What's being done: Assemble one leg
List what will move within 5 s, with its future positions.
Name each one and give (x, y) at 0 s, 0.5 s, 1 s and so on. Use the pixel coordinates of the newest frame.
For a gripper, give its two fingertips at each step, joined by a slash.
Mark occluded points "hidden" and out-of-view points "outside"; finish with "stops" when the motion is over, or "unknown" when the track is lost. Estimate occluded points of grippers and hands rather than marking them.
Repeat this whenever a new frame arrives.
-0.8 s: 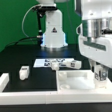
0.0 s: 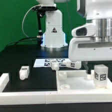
gripper: (92, 74)/outside (95, 75)/(110, 74) (96, 74)/(105, 75) (98, 73)/(102, 76) (94, 74)/(107, 77) (91, 75)/(111, 76) (94, 75)/(108, 74) (94, 75)/(103, 76) (94, 74)/(98, 76) (97, 73)/(97, 76) (97, 72)/(109, 76)

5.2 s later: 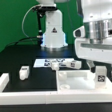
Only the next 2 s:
gripper: (96, 72)/(111, 76) (95, 74)/outside (97, 74)/(106, 75) (99, 74)/(103, 76) (102, 74)/(102, 77)

